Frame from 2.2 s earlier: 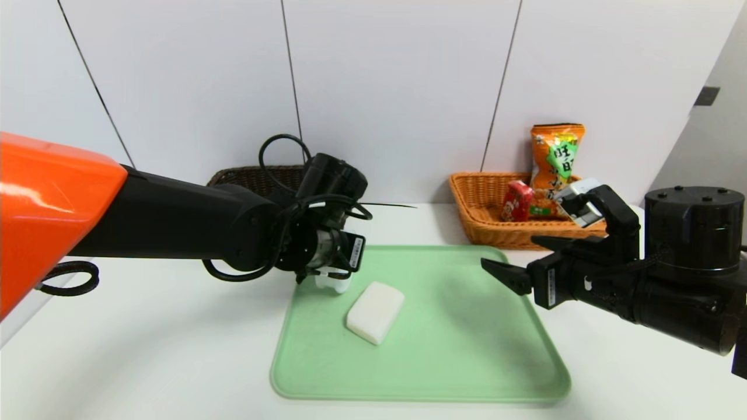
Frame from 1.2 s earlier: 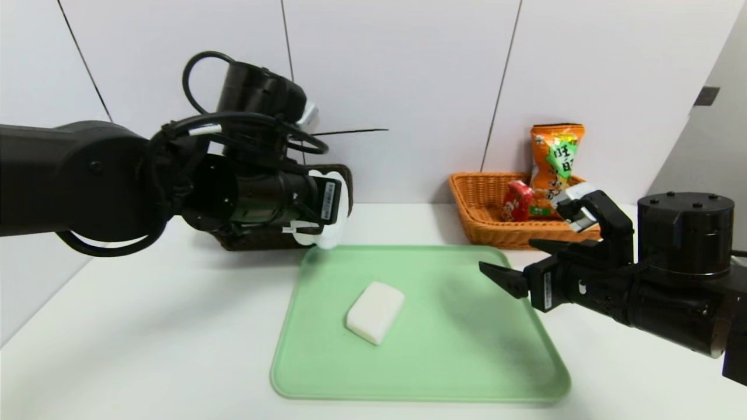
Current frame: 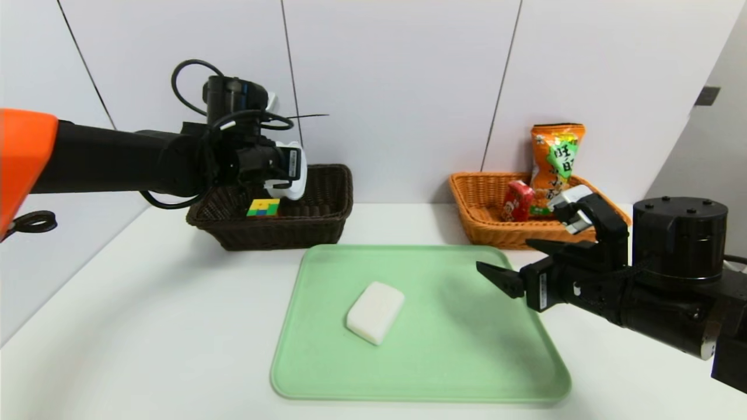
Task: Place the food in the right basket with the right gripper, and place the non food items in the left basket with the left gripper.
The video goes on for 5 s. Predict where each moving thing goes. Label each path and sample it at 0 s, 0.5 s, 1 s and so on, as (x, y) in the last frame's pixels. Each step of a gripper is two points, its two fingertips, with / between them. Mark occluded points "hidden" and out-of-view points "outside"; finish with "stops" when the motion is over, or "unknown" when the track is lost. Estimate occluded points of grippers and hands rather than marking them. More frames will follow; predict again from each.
white round ashtray: (287, 171) (243, 171) (225, 181) (226, 189) (233, 201) stops
robot's left gripper: (281, 160)/(296, 160) (237, 161)/(252, 162) (219, 172)/(234, 173) (218, 179)/(233, 180) (206, 171)/(241, 174) (219, 138)/(266, 145) (271, 177)/(326, 196) (295, 227)/(352, 252) (336, 260)/(389, 292) (350, 278)/(400, 312) (355, 283)/(403, 315)

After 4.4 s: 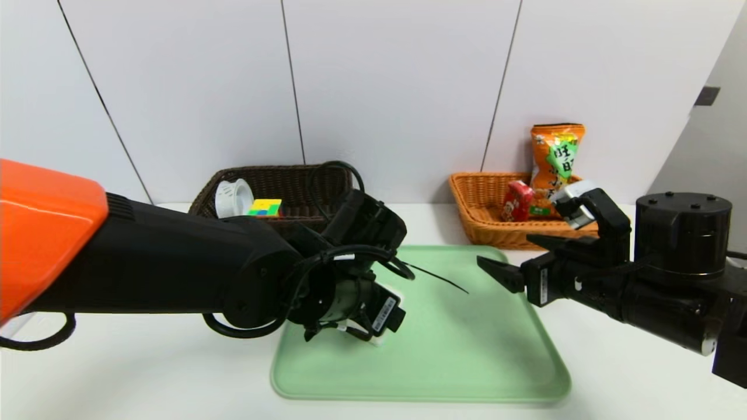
white soap bar: (376, 312) (376, 312) (376, 312) (376, 312) (376, 312) (373, 312) (364, 312) (359, 303) (351, 250) (331, 204) (304, 176)
robot's left gripper: (348, 276)/(399, 310) (356, 282)/(404, 314) (353, 286)/(400, 317) (347, 286)/(395, 319) (345, 288)/(393, 322) (345, 291)/(393, 324) (353, 299)/(381, 319) (353, 296)/(380, 315) (341, 249)/(371, 264) (299, 172)/(330, 179) (285, 171)/(313, 177)
robot's right gripper: (484, 261)/(532, 240) (482, 266)/(528, 245) (480, 268)/(526, 247) (479, 269)/(525, 248) stops

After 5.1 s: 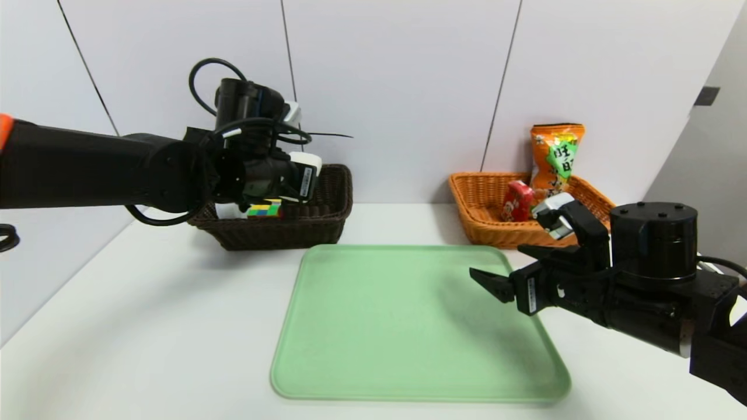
white soap bar: (300, 173) (301, 188) (305, 191) (304, 192) (303, 197) (299, 213) stops
robot's left gripper: (285, 173)/(313, 179) (288, 188)/(313, 193) (291, 190)/(315, 195) (290, 192)/(315, 197) (287, 189)/(317, 194) (279, 182)/(319, 189) (234, 154)/(286, 159) (86, 172)/(164, 177) (11, 266)/(103, 271) outside/(76, 345) outside/(55, 392)
robot's right gripper: (476, 274)/(522, 251) (477, 276)/(523, 253) (477, 277)/(523, 253) (478, 276)/(524, 253) (480, 273)/(526, 250) (479, 269)/(526, 246) (501, 224)/(553, 205) (614, 206)/(685, 187) (699, 280)/outside (743, 381)/outside outside

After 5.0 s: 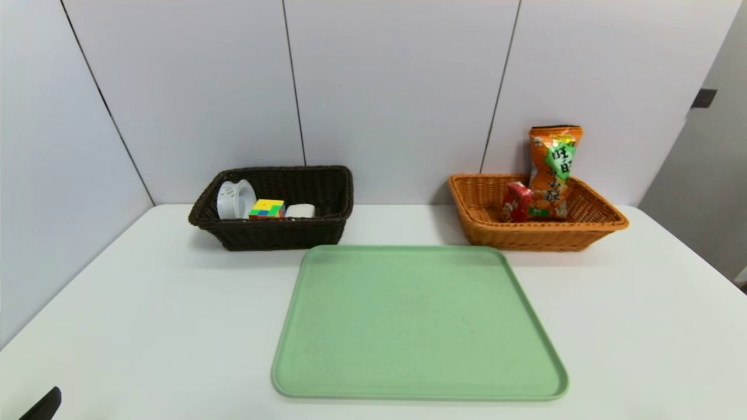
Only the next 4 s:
robot's left gripper: outside/(55, 392) outside/(38, 414) outside outside outside outside outside stops

